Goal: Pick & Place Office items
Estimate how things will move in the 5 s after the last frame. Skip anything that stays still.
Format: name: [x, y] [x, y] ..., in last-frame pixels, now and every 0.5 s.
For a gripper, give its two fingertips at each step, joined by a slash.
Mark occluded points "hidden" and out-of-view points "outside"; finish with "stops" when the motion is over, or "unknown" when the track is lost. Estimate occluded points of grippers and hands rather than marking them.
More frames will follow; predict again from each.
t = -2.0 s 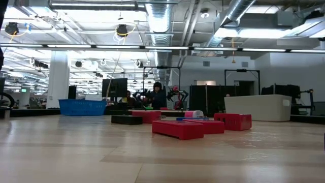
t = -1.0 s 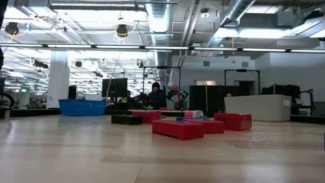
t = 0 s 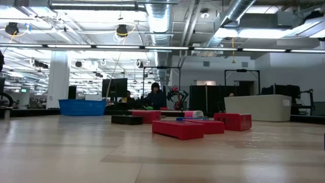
small white object: hidden hidden hidden [258, 62] [263, 81] hidden hidden hidden hidden hidden hidden
robot's left gripper: outside [139, 3]/outside [132, 19]/[130, 0] [133, 17]/outside [134, 15]/outside [137, 7]/outside [137, 7]/outside [137, 7]/outside [136, 5]/outside [133, 2]/outside outside
robot's right gripper: outside outside [235, 19]/[238, 21] [253, 63]/[259, 63] [264, 88]/[270, 88] [270, 100]/[275, 98] [264, 108]/[270, 106] [258, 106]/[265, 104] [249, 92]/[258, 92] [235, 59]/[240, 65] [245, 30]/[242, 42]

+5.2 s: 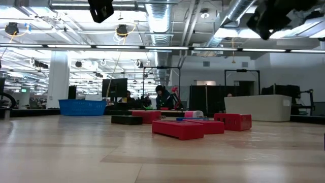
robot's right gripper: [271, 15]/[257, 30] [250, 62]/[235, 74] [237, 75]/[213, 74] [251, 108]/[218, 104] [255, 133]/[222, 127] [233, 122]/[207, 117] [184, 89]/[184, 94] [191, 102]/[206, 107] [184, 97]/[200, 103] [180, 119]/[197, 123] [189, 122]/[196, 123]

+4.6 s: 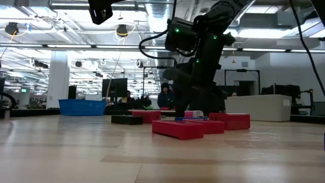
pink and white bottle: [193, 115] [197, 115] [220, 108] [244, 101] [267, 94] hidden hidden hidden hidden hidden hidden
robot's left gripper: outside outside outside [127, 3]/outside [127, 3]/outside [127, 3]/outside [127, 3]/outside [127, 4]/outside [127, 3]/outside outside outside
robot's right gripper: [179, 120]/[197, 124] [190, 121]/[196, 122] [204, 75]/[209, 77] [243, 78]/[248, 78] [261, 96]/[268, 97] [253, 103]/[260, 104] [245, 101]/[257, 103] [228, 67]/[235, 73] [230, 27]/[227, 37] [234, 73]/[218, 76] [241, 104]/[218, 102]

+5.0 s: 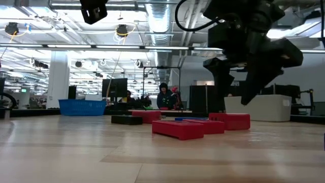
red slotted plastic case: [230, 121] [230, 121] [231, 121] [237, 106] [247, 82] [261, 88] [266, 95] hidden hidden hidden hidden
robot's left gripper: outside outside outside outside outside [123, 1]/outside [124, 1]/outside [123, 0]/outside [123, 0]/outside [124, 4]/outside [120, 23]/[118, 7]
robot's right gripper: [241, 104]/[218, 102] [242, 112]/[217, 111] [244, 131]/[220, 128] [227, 118]/[221, 116] [238, 85]/[249, 85] [254, 90]/[267, 90] [262, 97]/[275, 98] [263, 96]/[277, 97] [241, 71]/[253, 74] [220, 35]/[220, 35] [206, 13]/[210, 24]

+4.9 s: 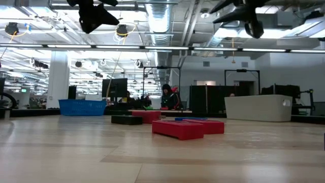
red plastic case: [147, 117] [147, 117] [147, 117] [147, 117] [148, 113] [150, 113] [152, 113] [167, 35] hidden hidden hidden
robot's left gripper: [119, 23]/[117, 6] [132, 33]/[126, 24] [152, 82]/[146, 81] [150, 102]/[144, 104] [148, 110]/[141, 113] [151, 113]/[148, 115] [150, 113]/[151, 112] [165, 40]/[164, 32] outside outside outside
robot's right gripper: [210, 17]/[213, 24] outside/[210, 15] outside/[210, 7] outside/[208, 4] outside/[208, 3] outside/[208, 1] outside/[208, 1] outside outside outside outside

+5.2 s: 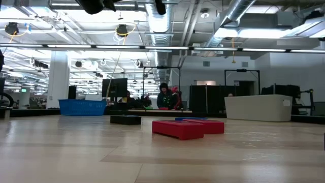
red plastic case: hidden hidden hidden [210, 3] [254, 53] [271, 79] [266, 90] hidden hidden hidden hidden
robot's left gripper: outside outside outside [176, 26]/[179, 8] [144, 17]/[146, 6] [144, 19]/[146, 9] [144, 11]/[145, 1] [144, 11]/[145, 1] [143, 9]/outside [123, 25]/[121, 14] [118, 65]/[106, 58]
robot's right gripper: outside outside outside outside [252, 47]/[257, 48] [263, 77]/[270, 77] [261, 87]/[268, 88] [261, 85]/[268, 86] [257, 83]/[267, 85] [224, 53]/[229, 57] [221, 25]/[224, 33]

